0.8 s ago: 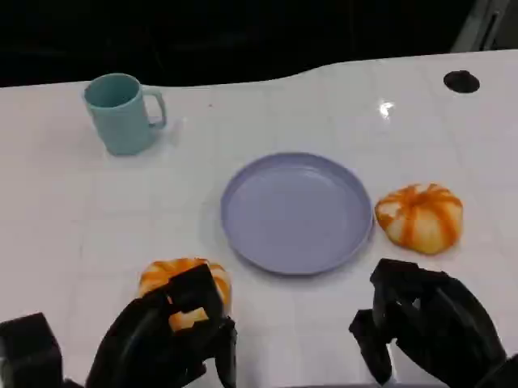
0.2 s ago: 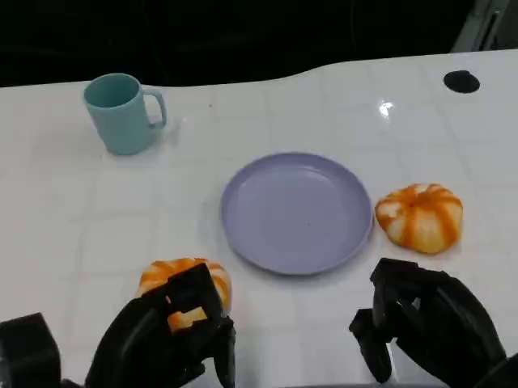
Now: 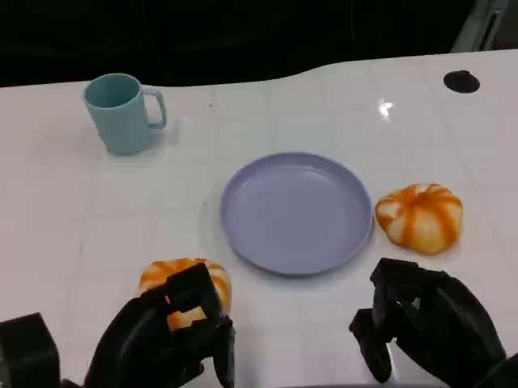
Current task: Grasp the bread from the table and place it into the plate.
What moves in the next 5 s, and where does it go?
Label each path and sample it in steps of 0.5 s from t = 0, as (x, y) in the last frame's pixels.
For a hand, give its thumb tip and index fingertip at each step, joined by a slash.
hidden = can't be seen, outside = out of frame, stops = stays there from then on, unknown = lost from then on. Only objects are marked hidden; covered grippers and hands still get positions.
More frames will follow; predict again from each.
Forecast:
orange-striped bread roll: (183, 297) (183, 297) (183, 297) (183, 297) (183, 297) (183, 297) (181, 295) (179, 291) (178, 280) (170, 254) (187, 223)
left robot hand: (229, 323)/(227, 385) (226, 318)/(226, 382) (215, 324)/(223, 324) (203, 330)/(220, 265) (192, 333)/(216, 235) (182, 334)/(210, 245) (175, 336)/(203, 265) (180, 328)/(201, 267) (181, 315)/(197, 260) (172, 293)/(184, 237) (191, 262)/(199, 205)

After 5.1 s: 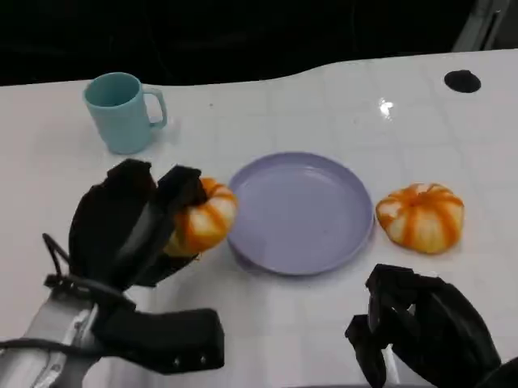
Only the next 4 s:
orange-striped bread roll: (192, 217) (232, 203) (266, 193) (276, 220) (281, 232) stops
left robot hand: (197, 255)/(204, 198) (233, 239)/(246, 185) (265, 227)/(282, 176) (265, 250)/(297, 190) (270, 249)/(301, 162) (265, 249)/(280, 190) (234, 276)/(233, 300) (231, 304)/(230, 361) (231, 316)/(230, 379)

